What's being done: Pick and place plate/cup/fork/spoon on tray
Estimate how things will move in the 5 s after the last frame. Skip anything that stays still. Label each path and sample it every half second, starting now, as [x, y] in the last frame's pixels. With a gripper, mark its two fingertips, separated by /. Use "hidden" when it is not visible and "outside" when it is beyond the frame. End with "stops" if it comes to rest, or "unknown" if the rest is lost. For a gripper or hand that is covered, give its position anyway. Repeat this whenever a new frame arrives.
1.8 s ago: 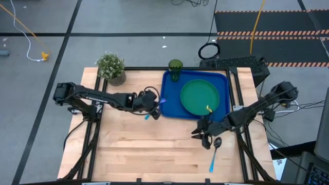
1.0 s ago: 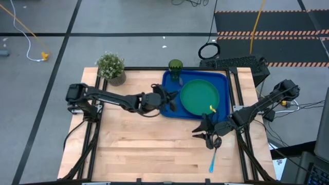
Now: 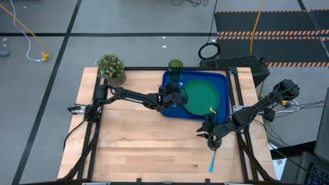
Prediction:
robot's left gripper: [179, 88]/[179, 88] [179, 91]/[179, 91] [178, 92]/[178, 92] [176, 91]/[176, 91] [175, 91]/[175, 91] [175, 92]/[176, 92] [174, 91]/[176, 92] [173, 101]/[173, 102] [170, 105]/[170, 105] stops

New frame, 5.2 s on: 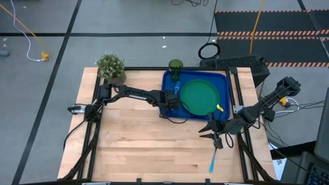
robot's left gripper: [169, 104]/[169, 104] [171, 105]/[171, 105] [171, 106]/[171, 106] [172, 106]/[172, 106] [176, 108]/[175, 108] [176, 107]/[176, 108] [177, 107]/[177, 108] [180, 105]/[180, 106] [179, 104]/[179, 105] [178, 110]/[178, 110] [178, 107]/[178, 108]

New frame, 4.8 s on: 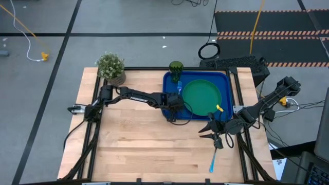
robot's left gripper: [178, 108]/[178, 108] [180, 107]/[180, 108] [178, 108]/[178, 109] [179, 109]/[179, 109] [181, 108]/[181, 109] [183, 110]/[183, 110] [174, 114]/[174, 115] [158, 115]/[158, 116] [152, 121]/[152, 122] [154, 130]/[154, 131] [154, 133]/[155, 134]
robot's right gripper: [200, 137]/[199, 133] [200, 137]/[199, 133] [200, 137]/[199, 133] [200, 137]/[199, 133] [200, 137]/[199, 133] [200, 137]/[199, 133] [197, 145]/[197, 143] [211, 163]/[213, 162] [216, 160]/[219, 159] [202, 162]/[205, 160] [211, 162]/[214, 161]

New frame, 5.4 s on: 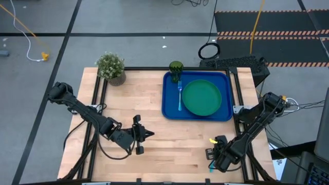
spoon with light blue handle: [215, 155] [214, 154] [214, 154] [214, 154] [216, 153] [209, 142] [196, 128] [184, 119] [179, 115] stops
robot's left gripper: [154, 133]/[155, 134] [155, 131]/[155, 132] [157, 126]/[157, 127] [158, 122]/[158, 123] [158, 118]/[158, 119] [159, 116]/[159, 117] [158, 112]/[160, 119] [162, 112]/[165, 122] [169, 115]/[173, 125] [172, 120]/[177, 129] [173, 120]/[177, 130]
robot's right gripper: [216, 154]/[219, 153] [213, 151]/[216, 151] [210, 151]/[213, 151] [212, 149]/[215, 149] [213, 150]/[214, 150] [205, 140]/[205, 140] [191, 123]/[191, 123] [178, 115]/[178, 115] [178, 112]/[178, 112] stops

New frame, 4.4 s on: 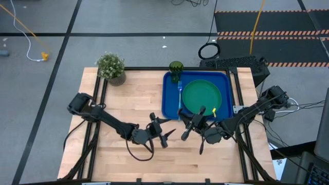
spoon with light blue handle: [179, 115] [179, 116] [178, 117] [178, 117] [177, 118] [177, 121] [178, 126] [178, 131] [178, 129] [180, 128] [182, 124]
robot's left gripper: [172, 119]/[176, 129] [173, 119]/[177, 129] [173, 120]/[177, 130] [173, 119]/[178, 128] [176, 120]/[178, 124] [177, 122]/[177, 122] [179, 128]/[179, 128] [180, 135]/[180, 135] [181, 135]/[181, 135] [180, 135]/[180, 138] [176, 129]/[176, 135]
robot's right gripper: [179, 112]/[179, 112] [178, 112]/[179, 112] [176, 116]/[176, 116] [176, 115]/[176, 115] [176, 115]/[177, 115] [176, 116]/[176, 116] [178, 124]/[180, 119] [176, 132]/[178, 124] [174, 131]/[174, 128] [174, 130]/[174, 130] [181, 120]/[181, 120]

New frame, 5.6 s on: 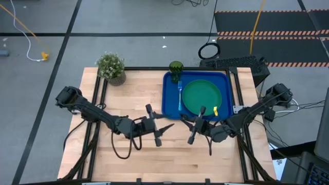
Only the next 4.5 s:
spoon with light blue handle: [184, 118] [181, 112] [181, 114] [181, 115] [180, 114] [179, 113] [178, 115] [176, 127] [168, 146] [167, 149]
robot's left gripper: [172, 116]/[174, 125] [176, 107]/[181, 115] [180, 104]/[183, 111] [180, 107]/[184, 114] [181, 106]/[184, 113] [183, 106]/[185, 110] [184, 110]/[184, 111] [184, 128]/[184, 128] [173, 152]/[173, 152] [171, 151]/[171, 151]
robot's right gripper: [180, 118]/[180, 118] [182, 110]/[182, 110] [183, 108]/[183, 108] [183, 107]/[183, 107] [182, 109]/[182, 109] [182, 108]/[182, 108] [180, 111]/[181, 110] [178, 132]/[179, 125] [184, 155]/[181, 148] [179, 151]/[175, 144]

